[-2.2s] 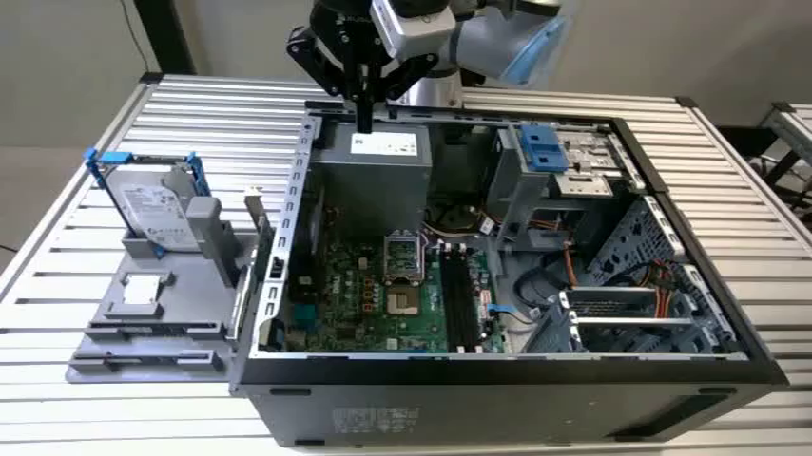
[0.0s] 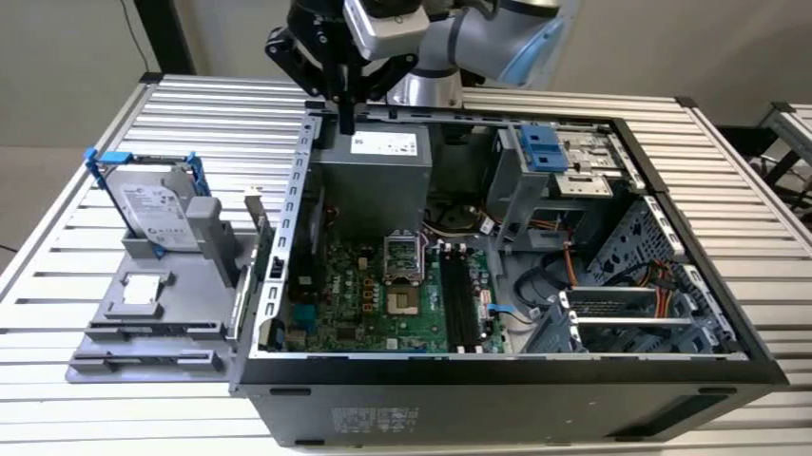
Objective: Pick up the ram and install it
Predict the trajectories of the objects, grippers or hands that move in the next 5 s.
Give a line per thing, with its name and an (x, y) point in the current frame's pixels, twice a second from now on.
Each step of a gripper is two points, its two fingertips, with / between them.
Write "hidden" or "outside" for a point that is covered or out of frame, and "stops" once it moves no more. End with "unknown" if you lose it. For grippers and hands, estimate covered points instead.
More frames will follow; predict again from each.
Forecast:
gripper: (351, 128)/(351, 128) (333, 129)/(333, 129) (312, 130)/(312, 130) (289, 131)/(289, 131) (265, 133)/(265, 133) (240, 134)/(240, 134) (215, 135)/(215, 135) (189, 136)/(189, 136) (163, 137)/(163, 137) (136, 138)/(136, 138) (116, 138)/(116, 138)

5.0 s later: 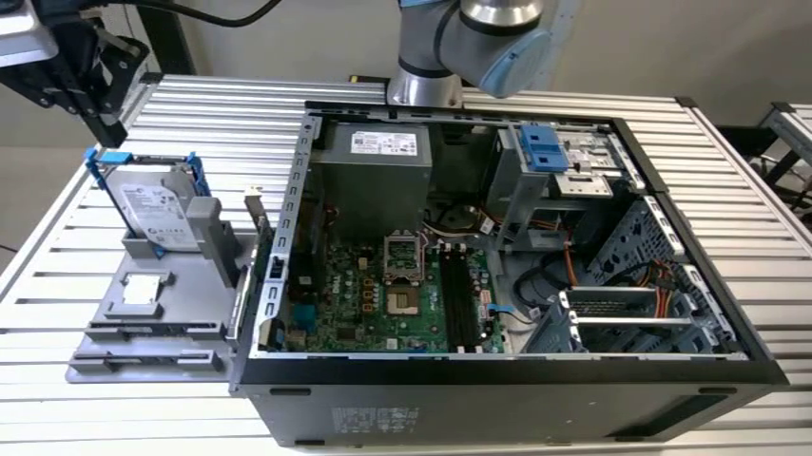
gripper: (116, 138)/(116, 138) (118, 140)/(118, 140) (117, 153)/(117, 153) (108, 171)/(108, 171) (98, 191)/(98, 191) (90, 209)/(90, 209) (83, 218)/(83, 218) (75, 223)/(75, 223) (64, 226)/(64, 226) stops

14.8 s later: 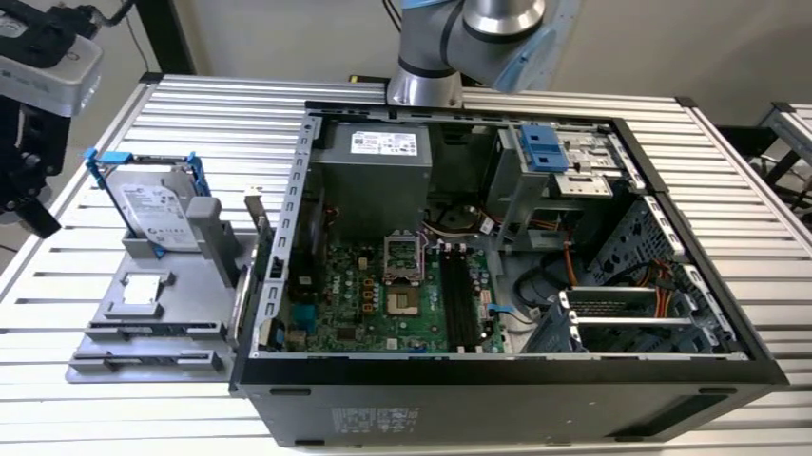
gripper: (45, 225)/(45, 225) (43, 226)/(43, 226) (42, 226)/(42, 226) (43, 227)/(43, 227) (46, 227)/(46, 227) (51, 228)/(51, 228) (53, 229)/(53, 229) (53, 230)/(53, 230) (53, 230)/(53, 230) (67, 178)/(15, 267) (67, 178)/(15, 267)

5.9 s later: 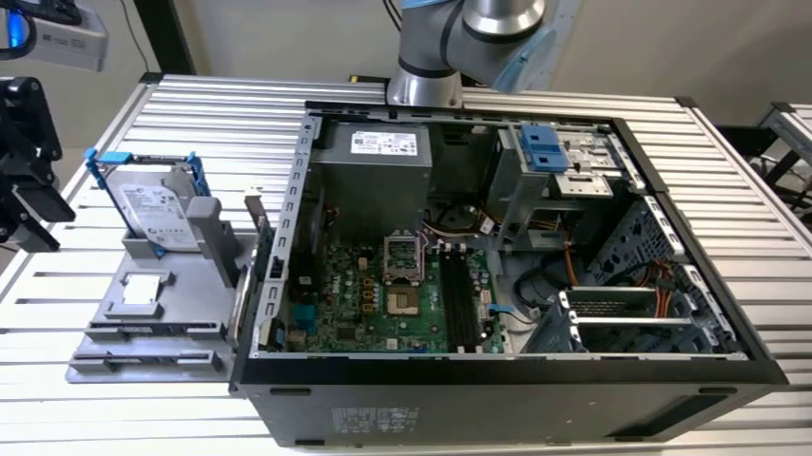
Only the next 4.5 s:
gripper: (67, 179)/(16, 268) (72, 186)/(23, 274) (77, 194)/(30, 281) (81, 199)/(35, 286) (81, 200)/(36, 287) (83, 202)/(38, 289) (86, 206)/(42, 293) (91, 213)/(49, 299) (96, 219)/(56, 305) (99, 223)/(59, 308)

